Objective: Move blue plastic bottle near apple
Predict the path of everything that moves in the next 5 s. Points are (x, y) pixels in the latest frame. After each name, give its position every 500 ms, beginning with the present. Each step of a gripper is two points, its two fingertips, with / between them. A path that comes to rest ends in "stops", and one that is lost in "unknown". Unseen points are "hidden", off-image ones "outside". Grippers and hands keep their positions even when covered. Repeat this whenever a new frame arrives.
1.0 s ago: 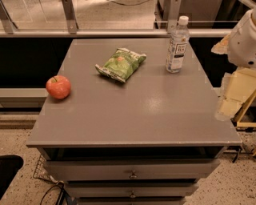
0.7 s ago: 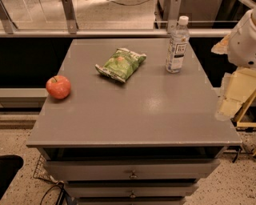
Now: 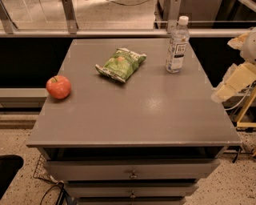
robot gripper with cream fingers: (215, 98)/(229, 43) (206, 85)/(230, 43) (197, 70)/(230, 36) (195, 63)/(230, 32) (190, 62)/(224, 35) (179, 61)/(212, 38) (172, 61)/(203, 40) (165, 58)/(192, 40) (159, 54)/(172, 42) (159, 52)/(167, 43) (159, 52)/(166, 43)

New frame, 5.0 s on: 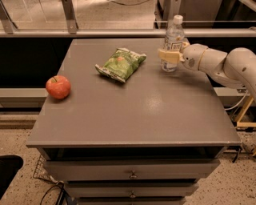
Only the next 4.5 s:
clear plastic bottle with white cap: (173, 45) (174, 40) (173, 36) (154, 48) (128, 68) (108, 77) (91, 84) (88, 85) stops
robot gripper with cream fingers: (159, 52)/(166, 43) (160, 48)/(167, 39) (157, 46)/(165, 36) (137, 59)/(146, 47) (111, 78)/(121, 64) (91, 88)/(102, 72) (74, 95)/(85, 78) (71, 97)/(82, 80) stops

